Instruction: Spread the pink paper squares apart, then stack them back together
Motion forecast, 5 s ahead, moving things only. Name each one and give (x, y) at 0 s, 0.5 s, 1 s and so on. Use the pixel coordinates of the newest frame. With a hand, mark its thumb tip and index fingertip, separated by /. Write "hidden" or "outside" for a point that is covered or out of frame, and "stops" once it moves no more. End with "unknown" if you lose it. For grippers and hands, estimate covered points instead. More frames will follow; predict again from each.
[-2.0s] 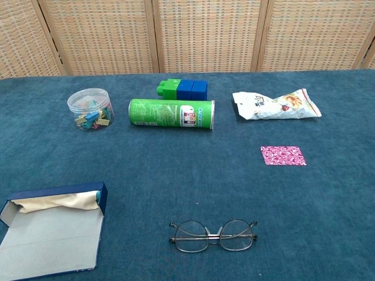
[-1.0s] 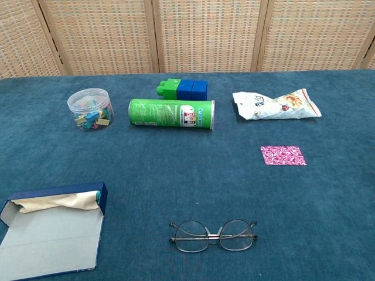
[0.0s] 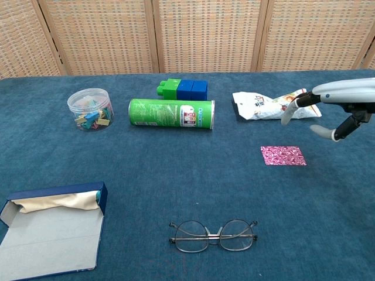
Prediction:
pink patterned paper square: (283, 156) (283, 156) (283, 156) (283, 156) (283, 157) (282, 166) (283, 186) (289, 195) stops
pink patterned paper square: (283, 156) (283, 156) (283, 156) (283, 156) (283, 157) (282, 165) (281, 171) (281, 171) (281, 171) (281, 170) (287, 168)
five-fingered robot hand: (312, 127)/(284, 122) (318, 147)/(292, 143) (316, 154)/(291, 150) (319, 156)/(293, 153) (321, 161)/(296, 158) (321, 171)/(296, 168) (325, 189)/(297, 186) (330, 188)/(300, 185) (319, 174)/(291, 172) (312, 175)/(286, 173) (320, 174)/(295, 172)

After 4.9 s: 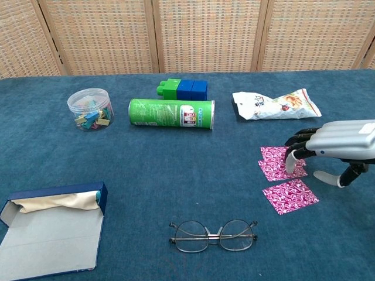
pink patterned paper square: (282, 169) (304, 166) (328, 174) (332, 176) stops
five-fingered robot hand: (315, 174)/(289, 172) (342, 172)/(315, 170) (369, 173)/(341, 170) (369, 162)/(339, 159) (359, 174)/(323, 151) (332, 157)/(305, 127) (310, 152)/(290, 124) (300, 155)/(283, 128) (298, 162)/(282, 135) (299, 167)/(283, 140) (300, 166)/(284, 139)

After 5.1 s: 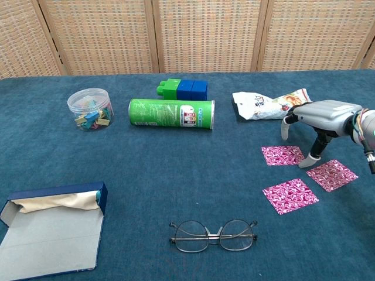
pink patterned paper square: (284, 156) (283, 153) (283, 153) (283, 153) (283, 153) (283, 153) (283, 153) (283, 153) (283, 153) (284, 152) (288, 148)
five-fingered robot hand: (300, 166)/(285, 139) (300, 161)/(284, 136) (299, 163)/(282, 138) (298, 161)/(280, 138) (298, 163)/(279, 140) (297, 164)/(279, 142) (298, 162)/(281, 141) (298, 163)/(282, 142) (298, 163)/(283, 142) (298, 162)/(283, 142) (302, 157)/(287, 138)

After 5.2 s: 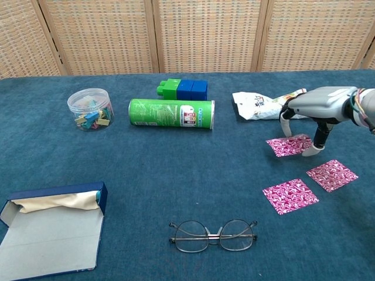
pink patterned paper square: (291, 145) (308, 150) (326, 156) (339, 165) (341, 169) (342, 173) (340, 176) stops
five-fingered robot hand: (304, 155)/(289, 136) (322, 160)/(305, 140) (341, 166)/(322, 145) (355, 175)/(336, 154) (358, 179)/(337, 156) (361, 182)/(337, 157) (350, 185)/(322, 157) (332, 193)/(303, 162) (318, 204)/(290, 174) (314, 208)/(288, 179) (314, 208)/(289, 180)

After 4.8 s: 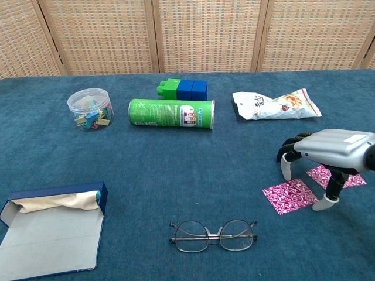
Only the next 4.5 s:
pink patterned paper square: (291, 196) (291, 197) (291, 196) (294, 193) (303, 178) (318, 166) (330, 168) (333, 173) stops
five-fingered robot hand: (314, 208)/(288, 179) (313, 208)/(289, 180) (311, 207)/(289, 181) (314, 203)/(293, 177) (322, 188)/(302, 163) (338, 176)/(318, 152) (349, 178)/(330, 154) (357, 173)/(326, 142) (364, 137)/(344, 107) outside

